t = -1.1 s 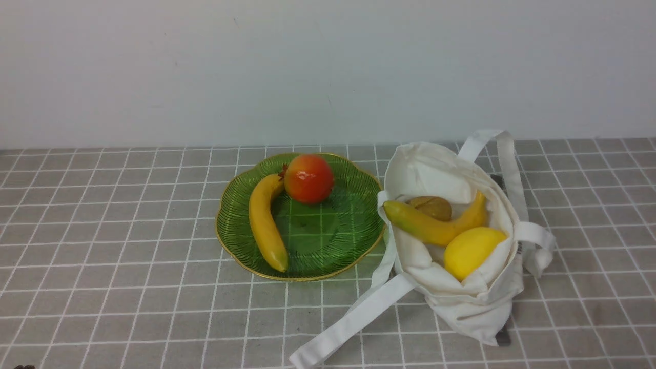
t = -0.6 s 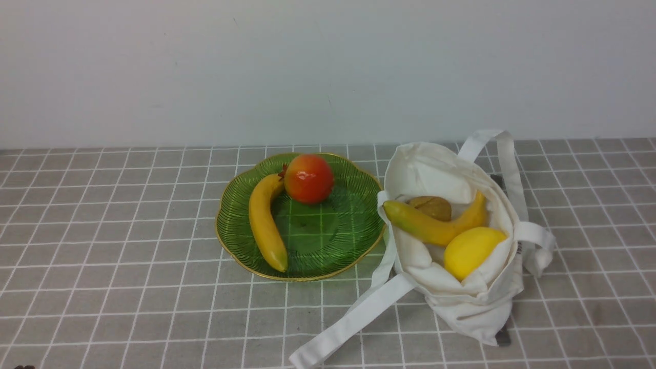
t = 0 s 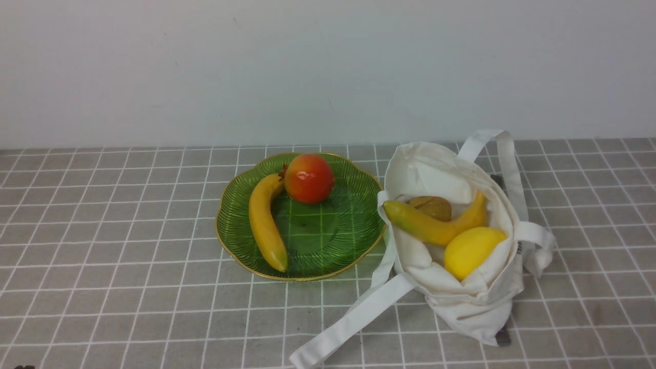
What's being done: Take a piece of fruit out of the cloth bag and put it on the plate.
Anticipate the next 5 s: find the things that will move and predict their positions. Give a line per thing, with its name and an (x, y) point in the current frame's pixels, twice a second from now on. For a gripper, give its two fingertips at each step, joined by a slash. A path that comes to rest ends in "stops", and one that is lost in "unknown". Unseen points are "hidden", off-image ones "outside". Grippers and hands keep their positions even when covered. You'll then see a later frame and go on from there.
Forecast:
yellow banana: (437, 223) (437, 223) (437, 223) (437, 223) (437, 223) (437, 223) (437, 224) (437, 223) (425, 203) (333, 176) (324, 207)
robot's right gripper: outside outside outside outside (651, 306)/(651, 306) (453, 261)/(470, 255) (387, 213)/(424, 192) (396, 214)/(416, 200) (401, 173)/(421, 162) (317, 129)/(338, 129) (310, 171)/(334, 169)

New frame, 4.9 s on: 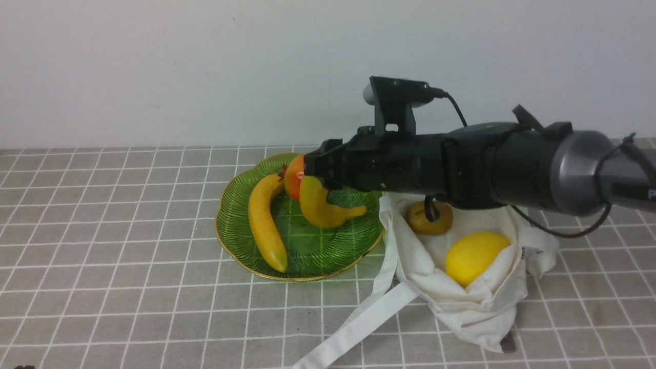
yellow banana: (324, 204) (325, 223) stops
robot's right gripper: (312, 168)/(332, 166) (306, 172)/(351, 163) (339, 198)/(350, 186) (546, 262)/(546, 262) (637, 264)/(637, 264) (654, 250)/(655, 250) outside outside outside stops

